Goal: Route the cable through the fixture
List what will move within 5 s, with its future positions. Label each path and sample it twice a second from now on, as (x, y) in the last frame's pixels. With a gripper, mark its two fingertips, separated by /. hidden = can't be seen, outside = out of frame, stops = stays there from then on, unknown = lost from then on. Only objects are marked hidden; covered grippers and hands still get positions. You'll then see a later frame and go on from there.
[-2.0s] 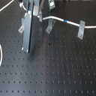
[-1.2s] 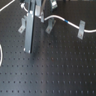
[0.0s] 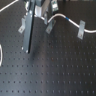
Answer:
white cable with coloured tape: (48, 22) (48, 22) (48, 21) (48, 19) (49, 17) (51, 15) (52, 15) (48, 14) (48, 14) (49, 14) (50, 15)
robot gripper: (46, 24)/(48, 23) (46, 24)/(48, 23) (46, 22)/(48, 21) (47, 20)/(49, 19) (47, 18)/(49, 17) (51, 16)/(53, 16) (51, 16)/(53, 16) (47, 15)/(49, 14) (47, 14)/(50, 14) (48, 15)/(50, 14) (49, 15)/(51, 15)

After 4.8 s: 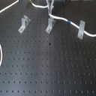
white cable with coloured tape: (50, 15) (49, 15) (49, 16) (48, 16) (48, 18) (48, 18) (49, 18) (49, 18) (50, 18) (50, 17) (50, 17)
robot gripper: (49, 15)/(51, 15) (48, 15)/(50, 15) (48, 16)/(50, 16) (47, 17)/(49, 17) (47, 19)/(49, 19) (47, 18)/(49, 18) (47, 18)/(50, 18) (48, 18)/(51, 18) (49, 18)/(51, 18) (49, 17)/(51, 17) (49, 17)/(51, 17)

